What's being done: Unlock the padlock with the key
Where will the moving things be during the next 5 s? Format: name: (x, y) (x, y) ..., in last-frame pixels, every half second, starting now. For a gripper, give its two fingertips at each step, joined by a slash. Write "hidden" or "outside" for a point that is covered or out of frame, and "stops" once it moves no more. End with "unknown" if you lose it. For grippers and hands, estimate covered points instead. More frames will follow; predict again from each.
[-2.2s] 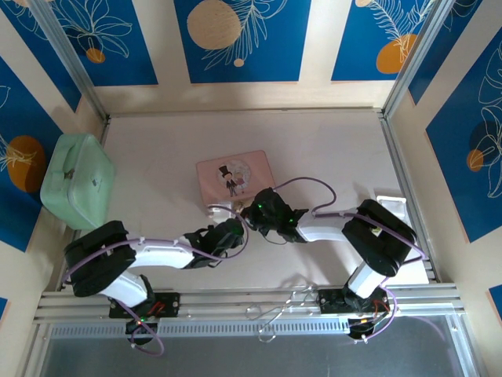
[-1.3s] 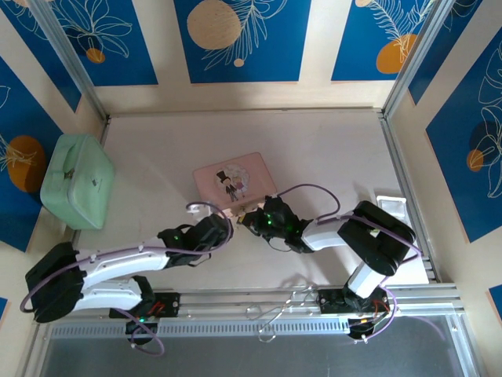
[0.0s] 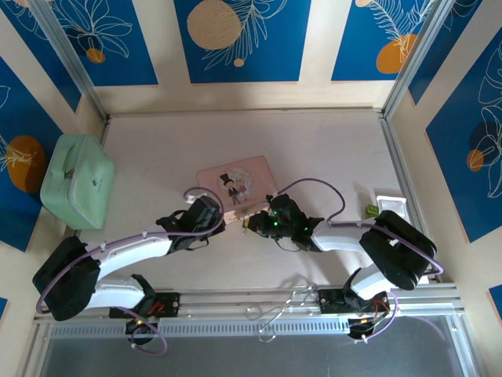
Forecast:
pink tin box: (238, 189) (244, 191) (246, 191) stops
robot's right gripper: (249, 224)/(249, 224) (252, 223)/(252, 223) (255, 226)/(255, 226) (253, 229)/(265, 229) (268, 222)/(269, 222) (261, 223)/(261, 223) (252, 222)/(253, 222) (250, 218)/(255, 218) (252, 220)/(257, 220) (244, 225)/(255, 224) (244, 221)/(245, 221)

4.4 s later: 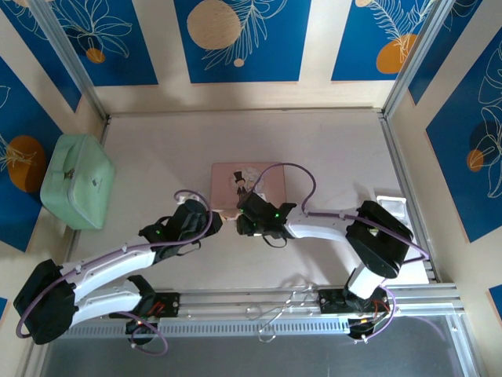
robot's left gripper: (215, 220)/(219, 219) (214, 222)/(218, 220) (214, 222)/(218, 220) (214, 217)/(219, 215) (209, 219)/(222, 215) (196, 204)/(213, 198) (207, 208)/(221, 202) stops
robot's right gripper: (243, 224)/(255, 223) (245, 222)/(247, 222) (243, 222)/(250, 222) (255, 220)/(270, 221) (244, 225)/(259, 227) (247, 225)/(263, 227) (243, 224)/(259, 227) (240, 220)/(253, 222) (238, 217)/(251, 220) (240, 218)/(250, 219) (244, 218)/(250, 219)

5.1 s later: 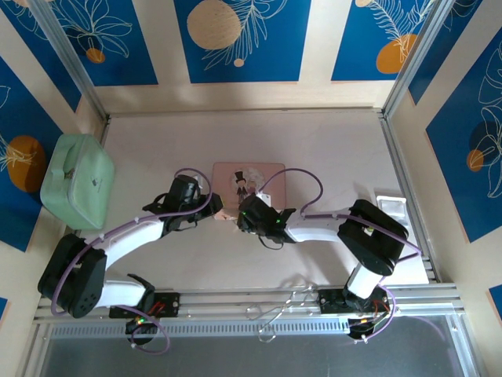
robot's right gripper: (244, 219)/(250, 220) (245, 219)/(252, 221) (238, 224)/(256, 224) (243, 224)/(260, 223) (242, 224)/(259, 223) (244, 223)/(261, 223) (240, 220)/(258, 219) (245, 221)/(262, 223) (245, 224)/(260, 225) (244, 222)/(258, 222) (243, 220)/(256, 221)

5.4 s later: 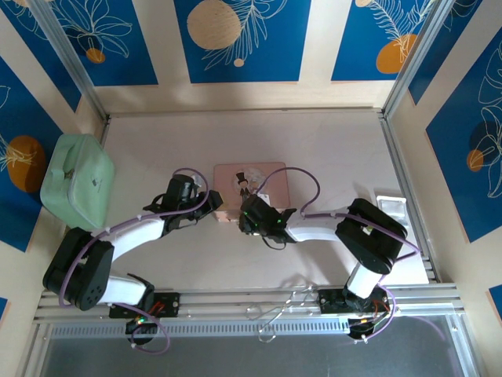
pink tin box: (252, 192) (253, 193) (253, 196) (251, 196) (249, 196) (248, 194) (247, 192) (245, 191) stops
small silver key: (239, 225) (241, 228) (240, 229) (241, 230) (243, 230) (247, 229) (248, 228) (249, 226) (251, 226) hidden (250, 222)
robot's right gripper: (246, 221)/(254, 221) (247, 223)/(254, 223) (247, 227)/(253, 228) (248, 226)/(254, 227) (249, 228)/(255, 229) (252, 226)/(256, 227) (253, 225)/(257, 226) (254, 222)/(258, 223) (258, 218)/(261, 219) (266, 224)/(266, 224) (257, 221)/(266, 223)

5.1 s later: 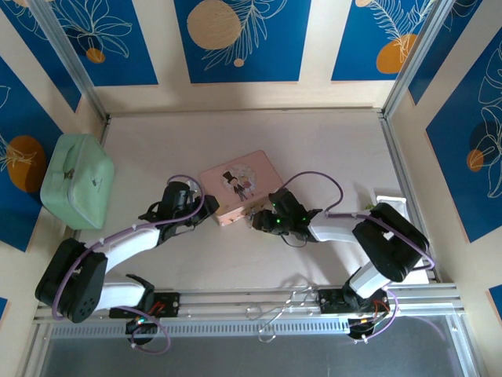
pink tin box: (242, 188) (238, 186) (236, 185) (237, 185) (237, 185) (234, 183) (229, 181) (229, 181) (247, 192) stops
small padlock: (252, 215) (250, 213) hidden (249, 210) (249, 210) (247, 208) (245, 203) (247, 203) (246, 221) stops
small silver key: (250, 222) (249, 219) hidden (248, 216) (248, 217) (247, 214) (245, 210) (248, 211) (245, 228) stops
robot's left gripper: (211, 209)/(217, 204) (211, 208)/(217, 203) (207, 210)/(218, 202) (207, 216)/(220, 208) (210, 215)/(222, 208) (210, 214)/(221, 207) (208, 215)/(219, 208) (205, 215)/(216, 208) (198, 215)/(209, 209) stops
robot's right gripper: (256, 221)/(265, 223) (252, 218)/(261, 219) (248, 212)/(259, 213) (254, 212)/(265, 214) (253, 215)/(262, 216) (248, 209)/(257, 210) (246, 205)/(253, 206) (250, 207)/(251, 207) (249, 226)/(261, 227) (253, 219)/(263, 219) (258, 225)/(261, 225)

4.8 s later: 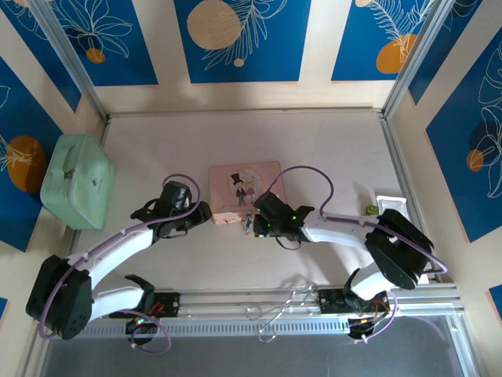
robot's right gripper: (259, 225)/(262, 225) (251, 224)/(254, 223) (240, 221)/(244, 220) (237, 224)/(251, 216) (240, 223)/(254, 215) (243, 221)/(250, 217) (245, 225)/(255, 219) (239, 218)/(255, 211) (239, 216)/(251, 211) (241, 214)/(246, 211) (251, 216)/(251, 216)

